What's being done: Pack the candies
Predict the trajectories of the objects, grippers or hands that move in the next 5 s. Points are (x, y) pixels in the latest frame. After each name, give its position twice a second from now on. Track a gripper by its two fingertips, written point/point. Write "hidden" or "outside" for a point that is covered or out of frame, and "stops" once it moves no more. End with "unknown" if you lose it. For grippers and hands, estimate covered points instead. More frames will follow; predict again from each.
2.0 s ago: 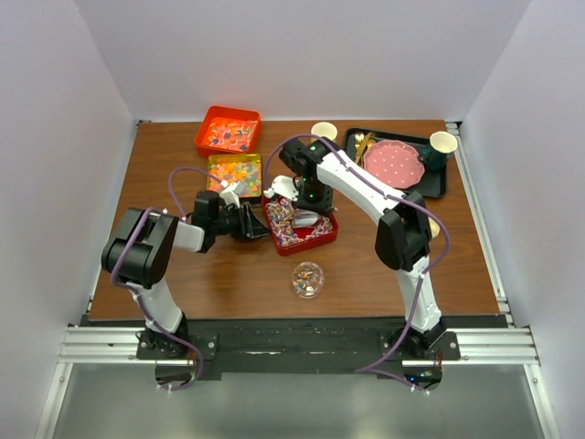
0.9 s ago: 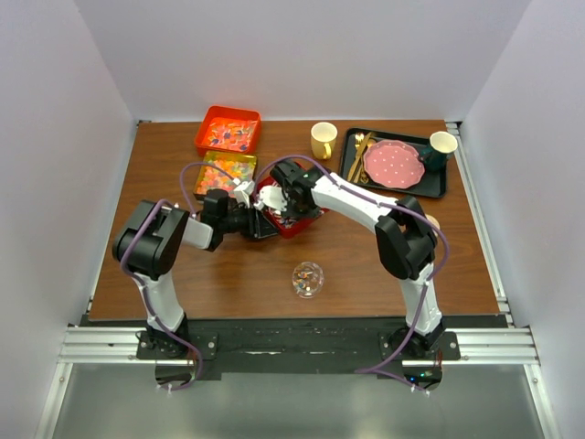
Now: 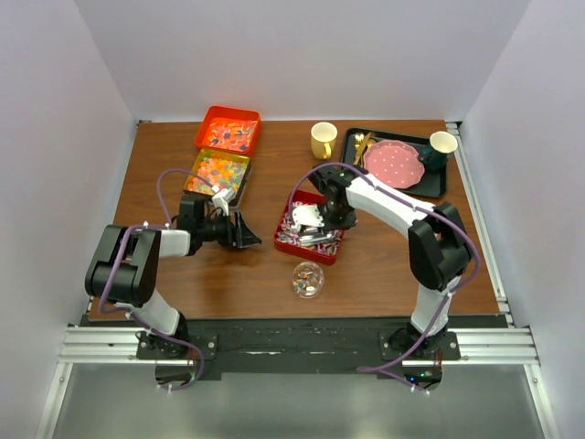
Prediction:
metal scoop: (317, 238) (327, 221) (337, 218) (325, 229) (312, 235) (307, 235) (306, 234) stops
robot's left gripper: (251, 239)/(261, 241) (268, 240)/(278, 250) (281, 246)/(291, 261) (283, 242)/(293, 254) (280, 242)/(290, 252) (280, 242)/(290, 252) (278, 243)/(288, 253) (266, 243)/(276, 252) (264, 239)/(274, 248) (259, 237)/(269, 246) (254, 233)/(265, 242)
robot's right gripper: (346, 227)/(345, 224) (354, 208)/(353, 205) (361, 201)/(359, 199) (348, 208)/(347, 206) (335, 224)/(334, 222) (330, 236)/(330, 234) (329, 240)/(329, 238) (329, 234)/(330, 231) (329, 239)/(330, 236) (325, 242)/(325, 241) (328, 239)/(328, 237)

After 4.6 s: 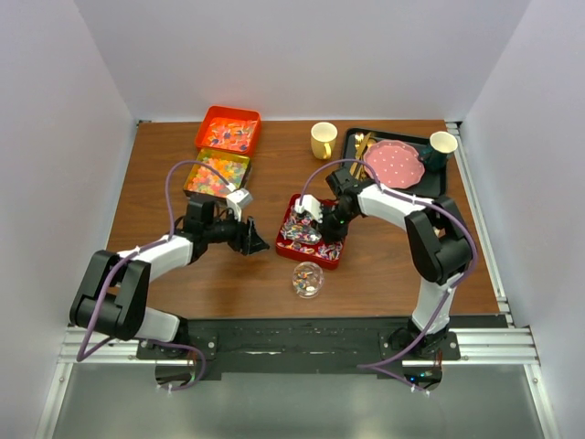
red tin of swirl lollipops: (312, 231) (316, 232) (317, 232) (319, 232) (319, 232) (320, 232) (320, 231) (320, 230) (328, 232) (337, 236) (346, 239)
clear glass jar: (308, 279) (308, 279) (308, 279) (308, 279) (309, 280) (313, 278) (316, 279) (325, 281) (328, 282) (331, 282) (333, 282)
metal scoop: (304, 231) (308, 229) (315, 228) (319, 241) (316, 266) (319, 269) (321, 272) (326, 281) (340, 258) (356, 232) (371, 205)
robot's left gripper: (258, 237)/(268, 245) (253, 234)/(263, 242) (247, 230)/(261, 239) (236, 221)/(254, 232) (231, 209)/(250, 219) (228, 211)/(248, 220) (228, 210)/(248, 219) (228, 210)/(248, 218) (239, 216)/(258, 226) (265, 213)/(265, 213) (305, 232)/(305, 232)
robot's right gripper: (325, 242)/(325, 240) (329, 236)/(329, 235) (336, 232)/(337, 230) (348, 240)/(347, 238) (353, 249)/(352, 247) (354, 244)/(353, 242) (359, 241)/(358, 240) (362, 244)/(360, 243) (360, 236)/(359, 234) (380, 223)/(381, 221) (399, 219)/(401, 217)

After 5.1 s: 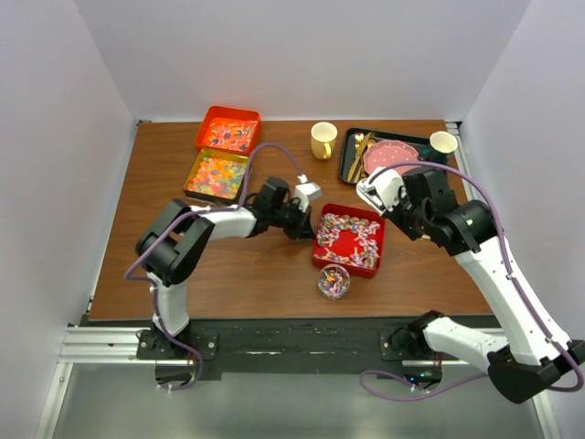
red tin of swirl lollipops: (348, 240) (369, 243) (383, 245) stops
gold tin of colorful gummies: (218, 177) (218, 178) (218, 178) (225, 185) (248, 209) (279, 231) stops
metal scoop: (375, 199) (368, 193) (358, 187) (352, 181) (343, 177) (341, 183) (330, 201) (305, 210) (294, 213) (284, 224) (276, 233)
robot's left gripper: (316, 237)/(316, 237) (326, 220)/(334, 233) (238, 161)/(255, 172) (241, 190)/(245, 193) (256, 236)/(256, 237) (275, 257)/(275, 260) (252, 212)/(253, 214) (231, 239)/(231, 239) (225, 263)/(240, 253) (233, 266)/(244, 252) (246, 267)/(251, 258)
robot's right gripper: (403, 220)/(404, 218) (408, 225)/(410, 224) (386, 211)/(387, 209) (382, 204)/(383, 202) (368, 194)/(369, 192) (368, 194)/(369, 192) (373, 204)/(373, 202) (330, 185)/(329, 184) (323, 176)/(321, 175) (315, 177)/(313, 176) (309, 188)/(308, 186)

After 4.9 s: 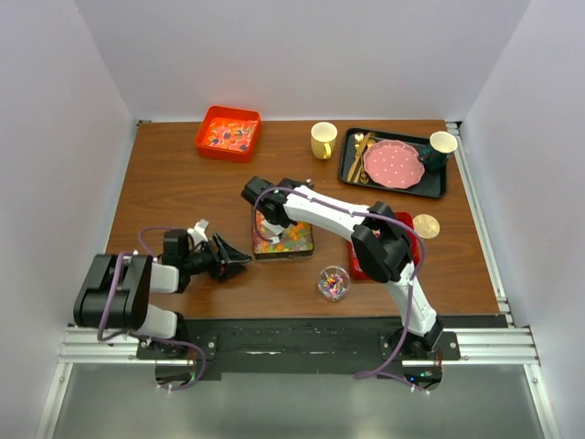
metal scoop: (276, 232) (272, 236) (269, 238) (267, 240) (271, 238) (278, 235) (282, 222) (311, 240) (342, 261) (343, 269) (342, 273)
robot's left gripper: (245, 267)/(250, 258) (252, 256)/(253, 254) (254, 253)/(254, 253) (254, 253)/(254, 253) (252, 250)/(252, 250) (243, 229)/(245, 226) (228, 207)/(233, 205) (207, 188)/(220, 190) (210, 186)/(222, 189) (210, 192)/(222, 194) (211, 196)/(222, 197)
robot's right gripper: (310, 186)/(309, 185) (309, 195)/(307, 194) (302, 205)/(301, 204) (291, 217)/(290, 216) (295, 225)/(294, 223) (299, 231)/(298, 229) (303, 221)/(302, 220) (332, 222)/(331, 220) (378, 245)/(377, 242) (384, 245)/(383, 243) (382, 240)/(381, 238)

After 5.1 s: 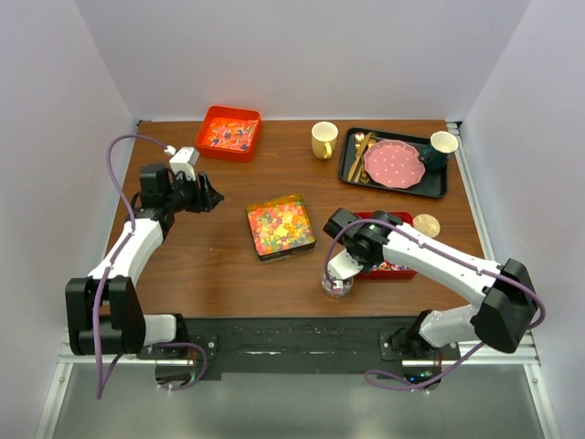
metal scoop: (342, 273) (316, 243) (277, 223) (260, 226) (255, 225) (253, 223) (260, 219) (293, 207) (290, 215) (287, 226) (279, 240)
robot's left gripper: (211, 196)/(222, 197) (218, 206)/(229, 208) (244, 212)/(246, 213) (253, 217)/(253, 217) (245, 213)/(245, 213) (256, 220)/(256, 220) (256, 214)/(256, 214) (234, 228)/(234, 228) (244, 260)/(244, 260) (257, 268)/(257, 268) (265, 264)/(265, 264)
robot's right gripper: (383, 239)/(382, 237) (360, 216)/(359, 213) (318, 207)/(317, 205) (293, 213)/(292, 211) (302, 220)/(301, 218) (292, 215)/(291, 213) (296, 212)/(296, 210) (331, 204)/(331, 201) (326, 195)/(324, 193) (313, 190)/(311, 189) (300, 208)/(298, 207)

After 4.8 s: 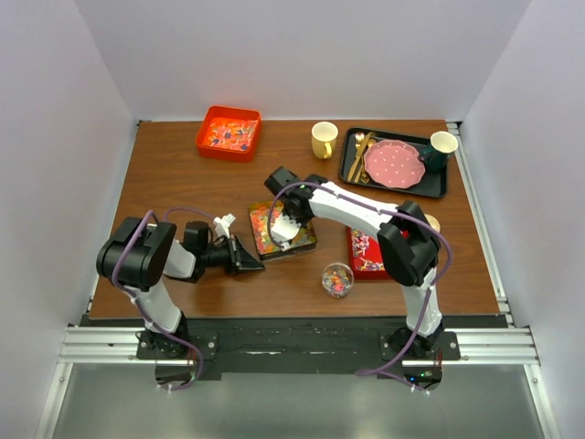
gold tin of colorful gummies: (282, 227) (282, 226) (283, 225) (284, 226) (285, 226) (286, 226) (286, 226) (286, 226) (287, 226) (292, 223) (318, 221)
metal scoop: (286, 237) (267, 245) (278, 238) (284, 232) (292, 222) (311, 230) (337, 254) (352, 266) (347, 271) (345, 243) (353, 216)
robot's left gripper: (263, 266)/(263, 266) (266, 264)/(266, 264) (263, 261)/(263, 261) (251, 252)/(251, 252) (243, 245)/(244, 244) (239, 234)/(242, 233) (240, 229)/(243, 228) (241, 225)/(244, 224) (240, 226)/(245, 224) (249, 229)/(254, 227) (286, 222)/(290, 221)
robot's right gripper: (308, 197)/(307, 196) (290, 216)/(288, 214) (300, 230)/(299, 228) (306, 235)/(305, 233) (308, 228)/(307, 227) (327, 213)/(326, 211) (372, 243)/(371, 241) (383, 242)/(382, 240) (382, 235)/(380, 234) (386, 226)/(384, 225) (404, 212)/(404, 210)

